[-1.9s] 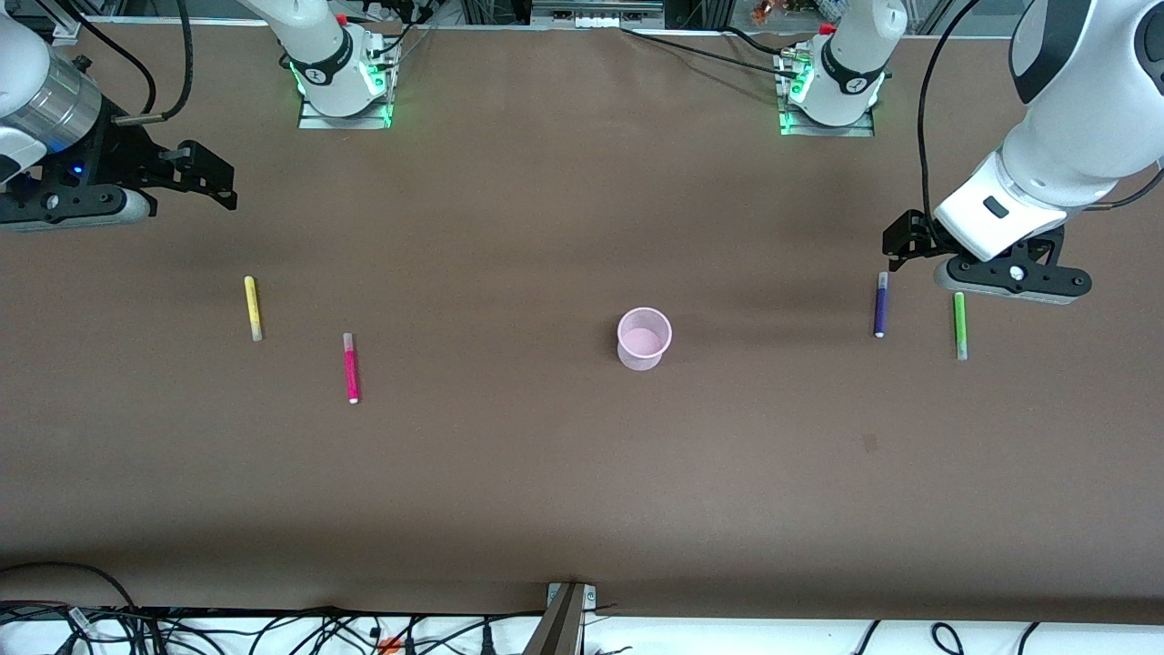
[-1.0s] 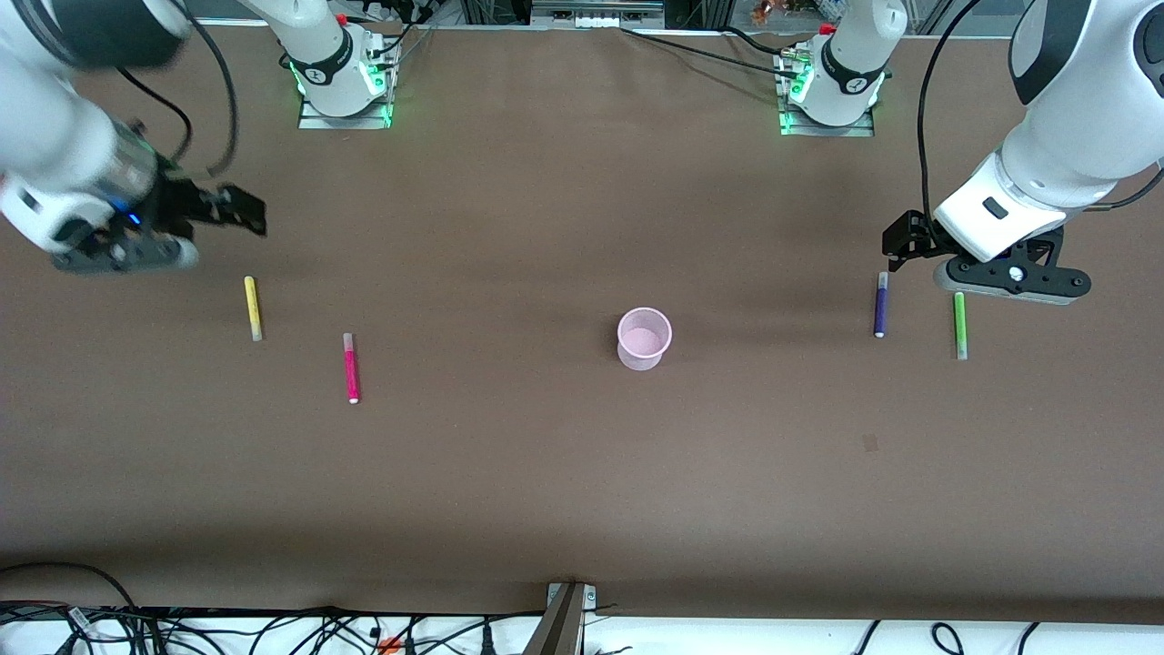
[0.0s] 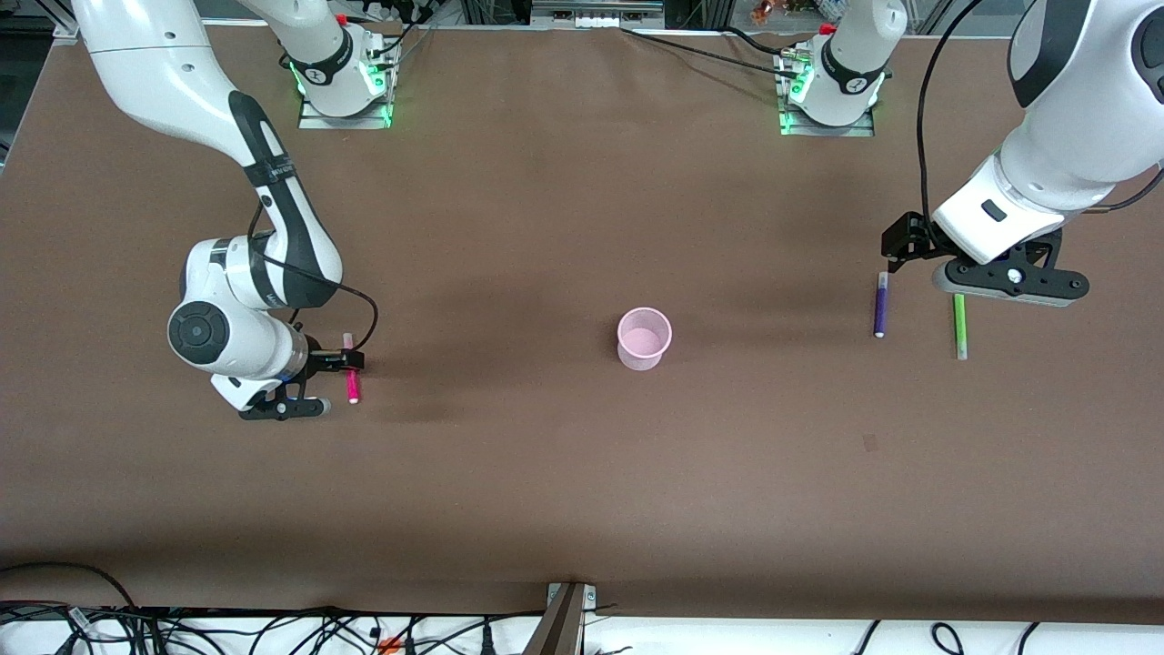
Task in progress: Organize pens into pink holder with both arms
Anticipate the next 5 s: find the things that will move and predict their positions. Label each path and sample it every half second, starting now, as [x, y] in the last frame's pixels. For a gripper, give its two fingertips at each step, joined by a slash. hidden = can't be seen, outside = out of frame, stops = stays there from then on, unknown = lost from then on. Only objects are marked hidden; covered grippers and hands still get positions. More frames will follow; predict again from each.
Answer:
pink pen: [351, 368] [351, 368] [351, 368] [351, 368] [351, 368] [355, 372] [400, 348] [475, 313] [578, 276] [636, 263] [639, 293]
robot's left gripper: [893, 264]/[965, 274] [893, 264]/[965, 274] [893, 266]/[963, 275] [869, 285]/[929, 292] [898, 301]/[949, 317] [883, 306]/[928, 325] [872, 299]/[917, 317] [861, 300]/[904, 318] [867, 308]/[892, 320] [865, 308]/[886, 316] [872, 312]/[879, 315]
robot's right gripper: [305, 368]/[353, 366] [310, 383]/[354, 384] [320, 385]/[363, 382] [334, 386]/[359, 384] [342, 386]/[358, 384] [349, 389]/[357, 388] [385, 374]/[394, 371] [471, 321]/[481, 315] [596, 293]/[604, 285] [652, 274]/[660, 266] [653, 324]/[661, 317]

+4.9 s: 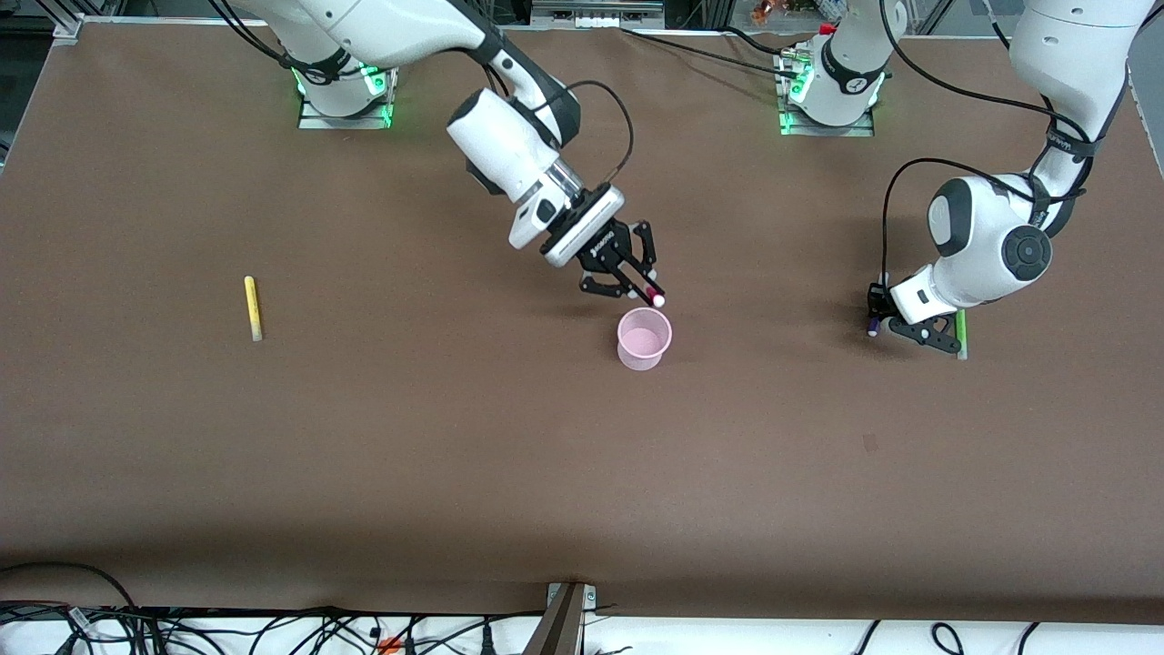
pink pen: [640, 284] [636, 316] [635, 334] [641, 336] stops
purple pen: [878, 306] [878, 315] [863, 317] [825, 309] [787, 305] [741, 309] [688, 319] [658, 335] [641, 342] stops
robot's left gripper: [872, 312]/[879, 315] [875, 316]/[882, 320] [863, 327]/[870, 332] [816, 309]/[819, 317] [788, 309]/[788, 318] [737, 301]/[735, 310] [660, 306]/[658, 316] [645, 308]/[643, 321] [656, 289]/[647, 341] [690, 275]/[680, 333] [740, 264]/[744, 322]
robot's right gripper: [654, 306]/[662, 298] [645, 348]/[653, 342] [646, 351]/[654, 345] [644, 356]/[662, 340] [626, 371]/[671, 333] [557, 373]/[612, 337] [366, 370]/[431, 347] [246, 345]/[311, 336] [205, 291]/[271, 285] [153, 244]/[219, 238] [142, 229]/[209, 222]

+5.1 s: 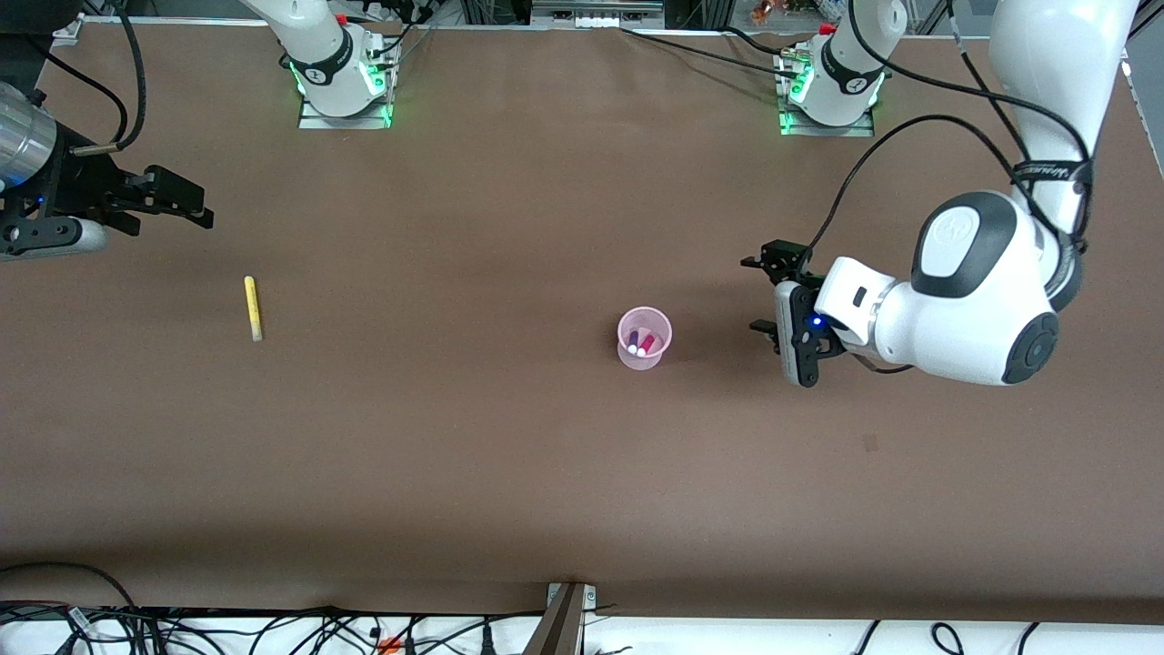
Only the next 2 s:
robot's left gripper: [748, 262]/[755, 320] [833, 245]/[870, 299] [930, 221]/[997, 267] [959, 304]/[1033, 314] [937, 232]/[1013, 240]
robot's right gripper: [140, 229]/[208, 222] [121, 228]/[192, 224] [117, 233]/[189, 229] stops

